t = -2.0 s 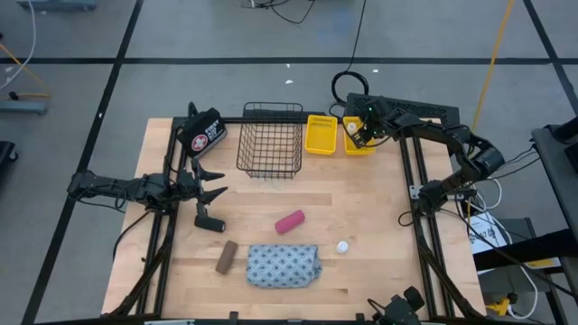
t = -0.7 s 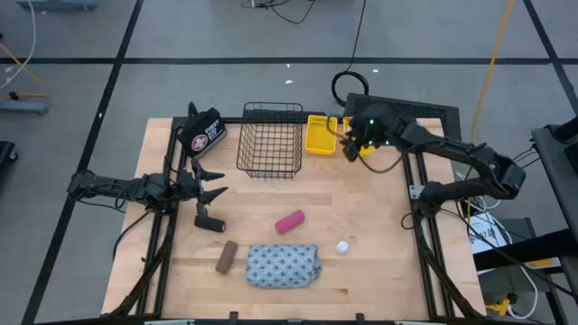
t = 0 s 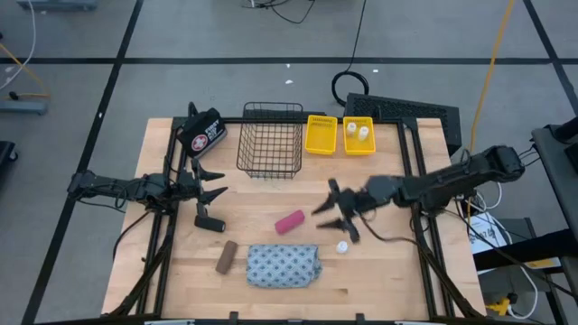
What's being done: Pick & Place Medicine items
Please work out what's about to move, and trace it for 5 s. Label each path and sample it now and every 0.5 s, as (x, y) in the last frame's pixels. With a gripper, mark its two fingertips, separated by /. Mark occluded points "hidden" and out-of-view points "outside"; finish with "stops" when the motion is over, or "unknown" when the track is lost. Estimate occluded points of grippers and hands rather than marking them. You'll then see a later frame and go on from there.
robot's right gripper: (317, 226)/(312, 215) (350, 291)/(337, 269) (340, 263)/(340, 244) (342, 251)/(343, 234) (341, 252)/(342, 235) (341, 255)/(342, 239) (340, 256)/(341, 239) (340, 256)/(341, 239) (340, 254)/(341, 241) stops

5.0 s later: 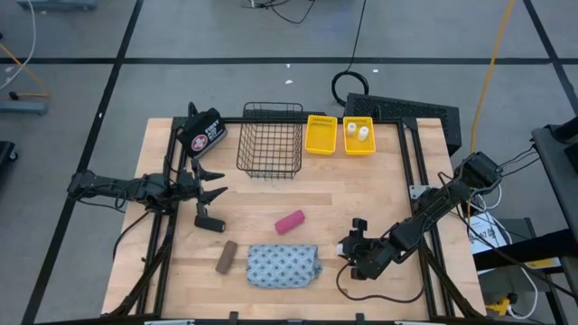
small white medicine bottle: (341, 248) (341, 249) (339, 245) (334, 234) (331, 207) (341, 149) (353, 129) (354, 130) hidden hidden hidden
robot's right gripper: (339, 255)/(339, 244) (339, 254)/(339, 244) (338, 253)/(338, 244) (331, 243)/(331, 234) (326, 208)/(327, 199) (334, 147)/(338, 140) (350, 124)/(356, 120) (347, 130)/(353, 126) (349, 133)/(355, 129) (350, 137)/(355, 133) (351, 139)/(357, 136)

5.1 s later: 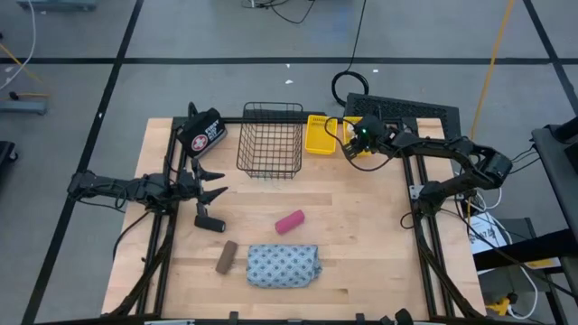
robot's right gripper: (351, 140)/(357, 136) (352, 142)/(358, 138) (352, 142)/(358, 139) (352, 142)/(358, 139) (351, 141)/(359, 136) (350, 140)/(360, 135) (346, 137)/(356, 130) (333, 138)/(342, 129) (322, 152)/(329, 141) (318, 173)/(322, 160) (312, 204)/(314, 190)

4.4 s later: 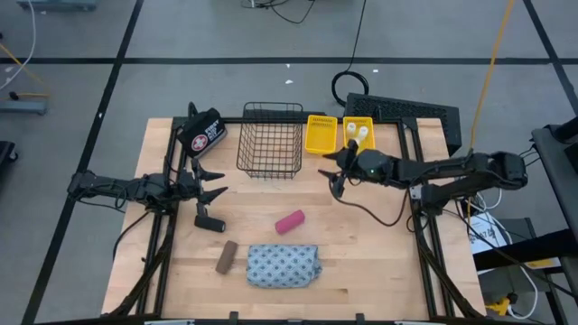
pink bandage roll: (290, 221) (290, 221) (290, 221) (290, 221) (290, 222) (290, 222) (289, 225) (288, 225) (289, 214) (290, 201) (297, 163)
robot's right gripper: (318, 169)/(323, 156) (314, 197)/(316, 183) (304, 226)/(304, 211) (295, 231)/(295, 213) (299, 222)/(299, 205) (299, 227)/(296, 211) (300, 230)/(297, 216) (299, 227)/(298, 219) (297, 220)/(297, 216) (300, 210)/(300, 206) (306, 171)/(308, 167)

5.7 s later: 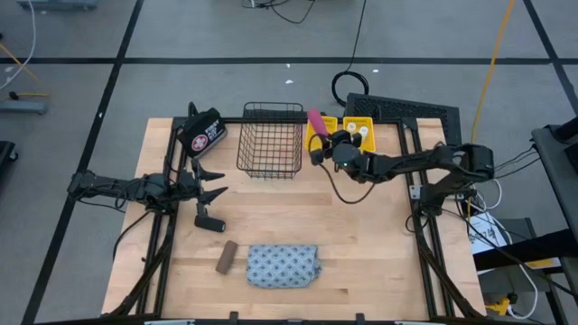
pink bandage roll: (318, 124) (319, 125) (318, 125) (317, 128) (319, 135) stops
robot's left gripper: (226, 175)/(228, 188) (226, 175)/(228, 188) (226, 175)/(228, 188) (226, 175)/(228, 188) (226, 175)/(228, 188) (226, 175)/(228, 188) (226, 175)/(228, 188) (226, 175)/(228, 188) (224, 173)/(226, 185) (222, 170)/(221, 180) (222, 194)/(224, 204)
robot's right gripper: (322, 135)/(325, 134) (322, 136)/(325, 135) (320, 137)/(324, 136) (317, 138)/(325, 136) (315, 139)/(324, 137) (309, 139)/(317, 135) (315, 135)/(322, 131) (313, 160)/(317, 155) (325, 202)/(325, 195) (336, 201)/(336, 195) (336, 202)/(336, 196)

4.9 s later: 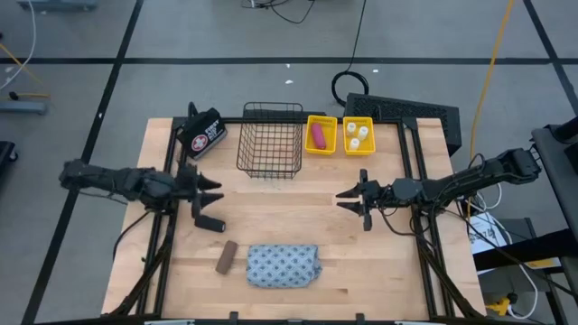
black bandage roll: (210, 224) (210, 224) (210, 224) (210, 225) (228, 225) (264, 212) (295, 203) (308, 204) (313, 205) (313, 203) (313, 197)
robot's left gripper: (224, 186)/(225, 196) (208, 214)/(212, 225) (202, 223)/(204, 234) (198, 225)/(201, 236) (228, 225)/(230, 232) (270, 196)/(272, 204) (303, 203)/(303, 211) (316, 202)/(316, 211) (315, 202)/(316, 211) (315, 202)/(316, 211) (309, 191)/(312, 204)
robot's right gripper: (336, 202)/(336, 196) (336, 199)/(336, 193) (336, 199)/(336, 193) (336, 199)/(336, 193) (336, 199)/(336, 193) (336, 196)/(336, 191) (327, 201)/(327, 193) (317, 212)/(314, 194) (314, 210)/(312, 195) (314, 205)/(313, 200) (313, 200)/(313, 197)

